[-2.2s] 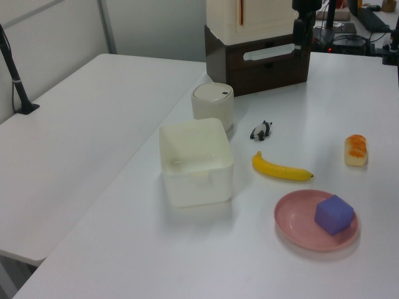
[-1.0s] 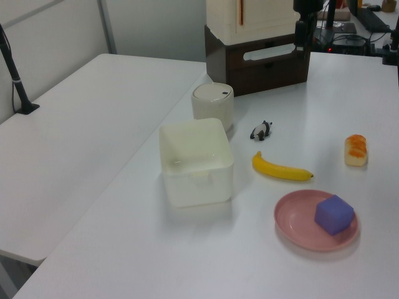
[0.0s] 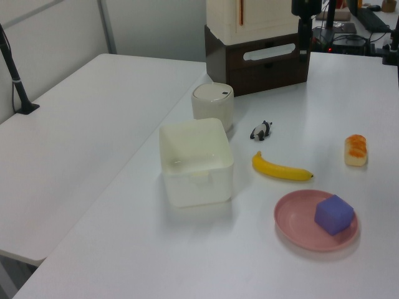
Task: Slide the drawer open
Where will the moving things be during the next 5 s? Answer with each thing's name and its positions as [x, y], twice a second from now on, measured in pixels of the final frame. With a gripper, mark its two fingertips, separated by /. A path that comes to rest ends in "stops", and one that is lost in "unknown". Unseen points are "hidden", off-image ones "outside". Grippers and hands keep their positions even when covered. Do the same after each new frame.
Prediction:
gripper: [304, 47]/[303, 60] [294, 56]/[299, 68] [277, 59]/[285, 73] [271, 56]/[282, 71] [263, 60]/[272, 77] [261, 53]/[270, 70] [263, 45]/[270, 62] [267, 47]/[274, 62] [269, 53]/[272, 60] [271, 53]/[273, 58] [271, 55]/[272, 58]

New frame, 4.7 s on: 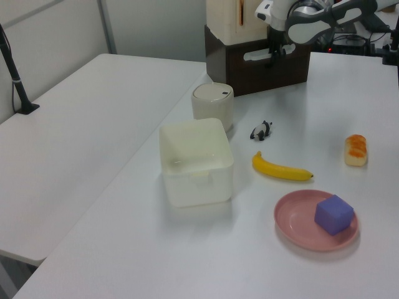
dark brown drawer with white handle: [269, 51] [269, 51] [269, 52] [273, 56] [276, 60] stops
gripper: [271, 54]/[273, 59] [271, 55]/[272, 58] [272, 56]/[273, 59] [277, 61]/[278, 63] [280, 65]/[282, 67] [279, 66]/[283, 72] [282, 62]/[292, 78] [281, 54]/[288, 71] [285, 51]/[281, 66] [297, 53]/[287, 65] [297, 51]/[286, 62]

